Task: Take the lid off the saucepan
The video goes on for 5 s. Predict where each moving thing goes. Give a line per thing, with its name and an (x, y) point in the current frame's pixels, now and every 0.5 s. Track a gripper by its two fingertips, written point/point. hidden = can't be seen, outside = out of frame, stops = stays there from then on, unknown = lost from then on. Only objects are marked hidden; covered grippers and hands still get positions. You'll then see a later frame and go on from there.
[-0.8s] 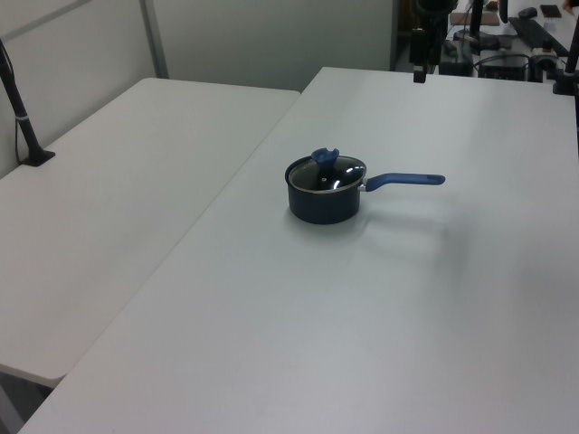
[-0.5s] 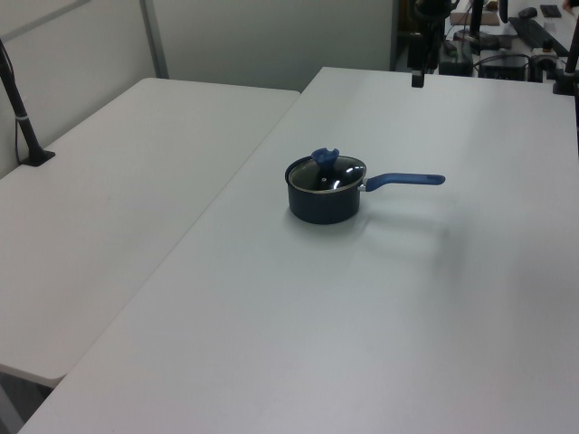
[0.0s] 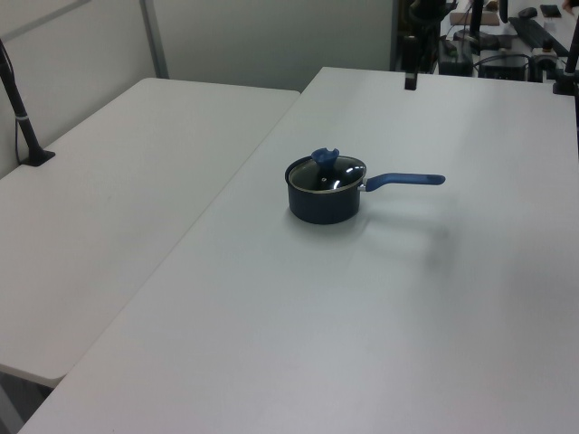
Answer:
glass lid with blue knob: (327, 172) (327, 172) (327, 172) (326, 172) (324, 173) (324, 173) (323, 172) (328, 156) (370, 126) (409, 138) (426, 169)
gripper: (423, 73)/(410, 90) (372, 102)/(355, 118) (345, 137)/(325, 152) (335, 152)/(315, 167) (331, 154)/(314, 167) (330, 156)/(313, 170) (325, 159)/(312, 169) (323, 145)/(310, 155) (365, 107)/(356, 119) (422, 119)/(417, 132) (422, 156)/(417, 170)

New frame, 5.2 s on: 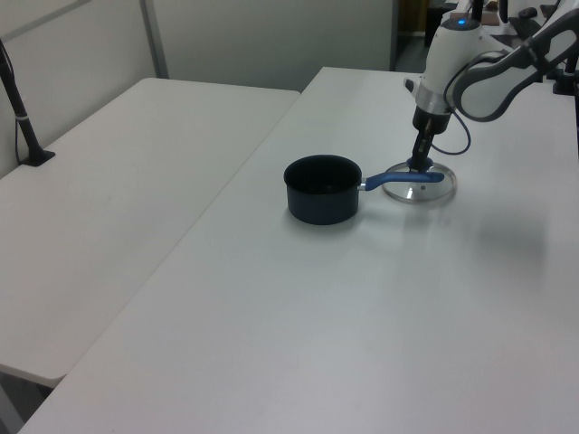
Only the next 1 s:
gripper: (418, 164)/(413, 178) (418, 157)/(411, 177) (420, 95)/(410, 115)

